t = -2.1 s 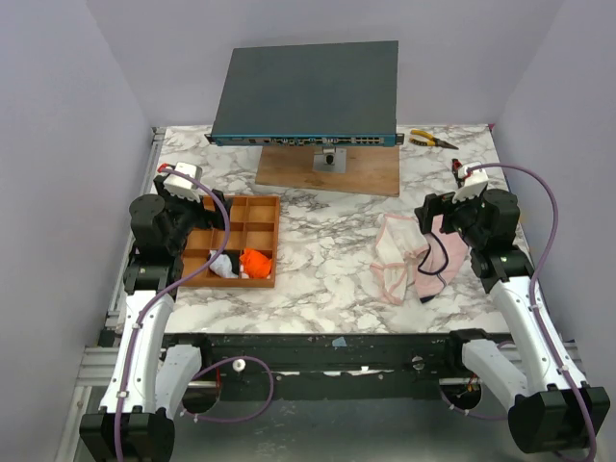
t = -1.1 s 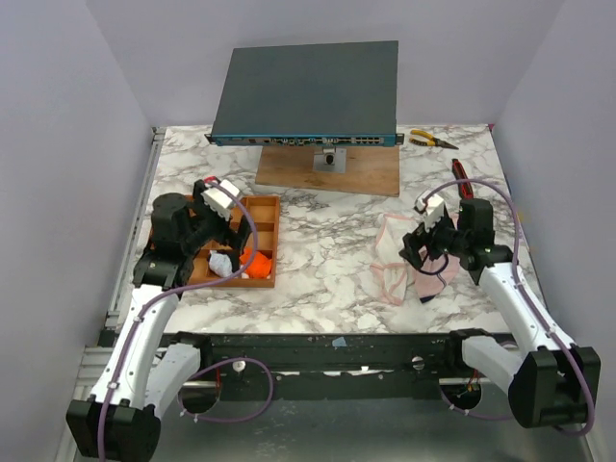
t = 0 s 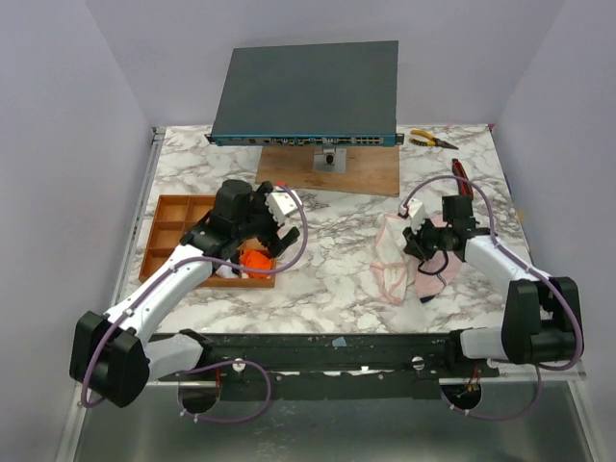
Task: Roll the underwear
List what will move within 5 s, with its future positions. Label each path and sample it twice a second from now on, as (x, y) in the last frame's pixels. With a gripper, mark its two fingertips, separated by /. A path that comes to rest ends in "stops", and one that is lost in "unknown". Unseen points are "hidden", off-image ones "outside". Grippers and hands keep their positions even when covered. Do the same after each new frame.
white underwear with pink trim: (397, 256) (397, 256) (397, 256) (397, 256) (392, 254) (385, 251) (355, 245) (342, 247) (339, 247) (343, 245) (353, 238)
robot's left gripper: (278, 207)/(296, 238) (319, 220)/(327, 255) (359, 234)/(367, 263) (373, 256)/(384, 275) (380, 257)/(386, 265) (373, 247)/(374, 248) (350, 228)/(351, 229) (319, 247)/(322, 250) (310, 240)/(317, 248) (309, 236)/(316, 244) (311, 208)/(320, 219)
robot's right gripper: (405, 250)/(407, 247) (398, 235)/(404, 228) (409, 235)/(430, 221) (426, 231)/(451, 223) (427, 230)/(452, 222) (415, 241)/(436, 230) (403, 242)/(420, 229) (387, 238)/(403, 225) (369, 238)/(385, 230) (368, 239)/(376, 235) (377, 214)/(378, 213)

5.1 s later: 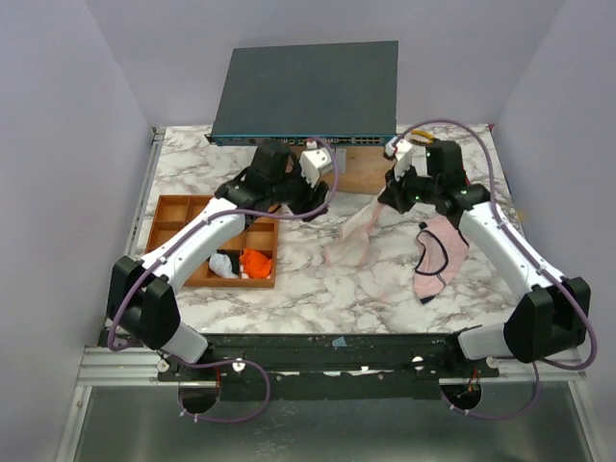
white underwear with pink trim: (355, 237) (349, 250) (342, 263) (345, 276) (355, 284) (356, 280) (359, 273) (361, 265) (361, 258) (358, 252) (351, 239)
robot's left gripper: (317, 196)/(328, 209) (332, 161)/(343, 177) (326, 163)/(337, 185) (326, 204)/(328, 230) (355, 217)/(351, 243) (366, 228)/(356, 250) (363, 238)/(360, 246) (367, 239)/(367, 239) (346, 185)/(346, 186) (334, 187)/(334, 187) (333, 219)/(333, 220)
robot's right gripper: (379, 199)/(379, 199) (381, 176)/(381, 175) (349, 231)/(349, 231) (369, 250)/(369, 249) (371, 249)/(371, 248) (373, 249)/(373, 248) (375, 245)/(376, 245) (381, 242)/(381, 241) (392, 207)/(392, 206) (387, 194)/(387, 194) (382, 219)/(382, 218)

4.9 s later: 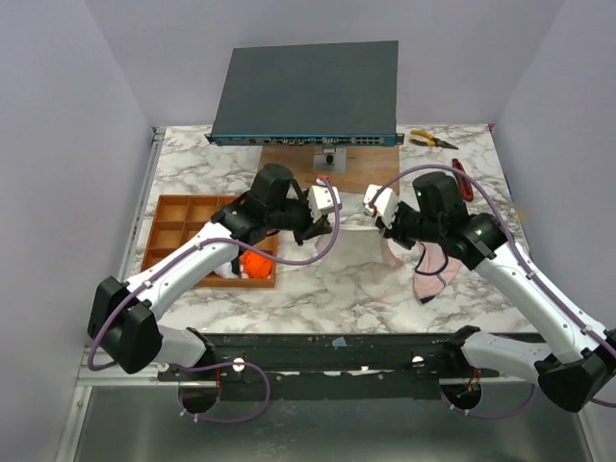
white underwear with pink trim: (354, 246) (343, 203) (353, 229) (352, 271) (351, 275) (352, 273) stops
robot's left gripper: (331, 228)/(331, 229) (338, 148)/(338, 149) (331, 247)/(331, 248) (330, 291)/(329, 299) (313, 286)/(312, 301) (315, 259)/(317, 278) (316, 247)/(321, 278) (297, 214)/(309, 243) (293, 204)/(304, 232) (287, 214)/(298, 241) (286, 212)/(298, 240)
robot's right gripper: (381, 229)/(381, 228) (387, 161)/(387, 160) (384, 250)/(384, 249) (390, 295)/(393, 276) (381, 265)/(388, 248) (387, 253)/(395, 238) (388, 237)/(398, 219) (386, 287)/(387, 260) (386, 331)/(378, 310) (380, 324)/(376, 307) (381, 325)/(377, 312)

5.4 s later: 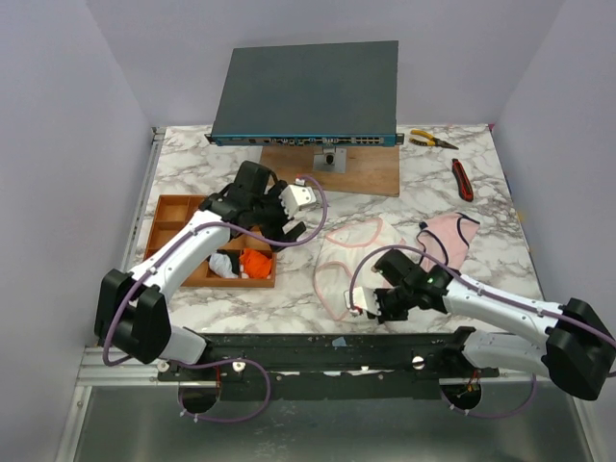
white underwear with pink trim: (353, 269) (353, 265) (352, 263) (352, 263) (352, 263) (352, 263) (352, 263) (354, 259) (358, 252) (361, 248) (362, 247)
robot's left gripper: (284, 214)/(296, 242) (290, 242)/(297, 273) (317, 257)/(319, 287) (338, 276)/(337, 302) (336, 278)/(337, 299) (332, 276)/(334, 296) (331, 290)/(332, 297) (338, 281)/(338, 282) (348, 243)/(348, 244) (354, 227)/(354, 227) (356, 217)/(356, 218)
robot's right gripper: (378, 317)/(378, 316) (372, 302)/(372, 302) (374, 280)/(374, 279) (377, 278)/(377, 277) (378, 277)/(378, 276) (378, 276)/(378, 276) (379, 274)/(379, 273) (380, 272)/(380, 271) (389, 259)/(389, 259) (398, 245)/(398, 245) (401, 241)/(401, 241)

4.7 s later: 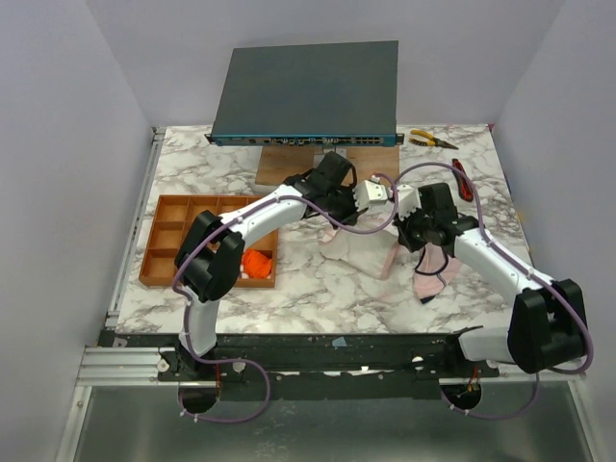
robot's left gripper: (355, 222)/(355, 223) (355, 218)/(355, 219) (353, 213)/(353, 214) (346, 204)/(352, 220) (344, 194)/(356, 223) (337, 204)/(350, 234) stops
robot's right gripper: (401, 240)/(401, 240) (401, 241)/(401, 241) (402, 237)/(403, 236) (401, 237)/(405, 234) (391, 230)/(403, 224) (386, 236)/(398, 230) (387, 235)/(394, 232) (389, 232)/(394, 229) (391, 226)/(396, 224) stops

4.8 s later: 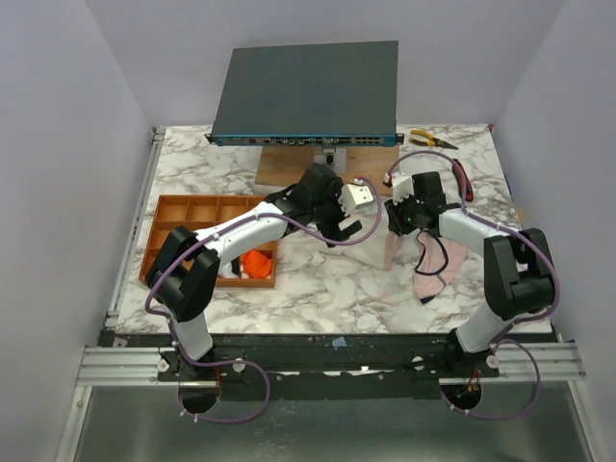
robot's left gripper: (336, 208)/(348, 238) (336, 208)/(348, 238) (336, 208)/(348, 238) (336, 208)/(348, 238) (337, 207)/(349, 236) (336, 210)/(349, 239) (329, 231)/(346, 254) (322, 233)/(337, 255) (325, 242)/(332, 252) (327, 247)/(327, 248) (318, 244)/(330, 263)
robot's right gripper: (390, 227)/(395, 223) (390, 228)/(395, 225) (391, 227)/(393, 226) (395, 219)/(396, 219) (401, 221)/(401, 220) (396, 224)/(410, 216) (390, 245)/(401, 233) (384, 258)/(392, 247) (387, 260)/(394, 249) (390, 260)/(398, 249) (392, 257)/(400, 245)

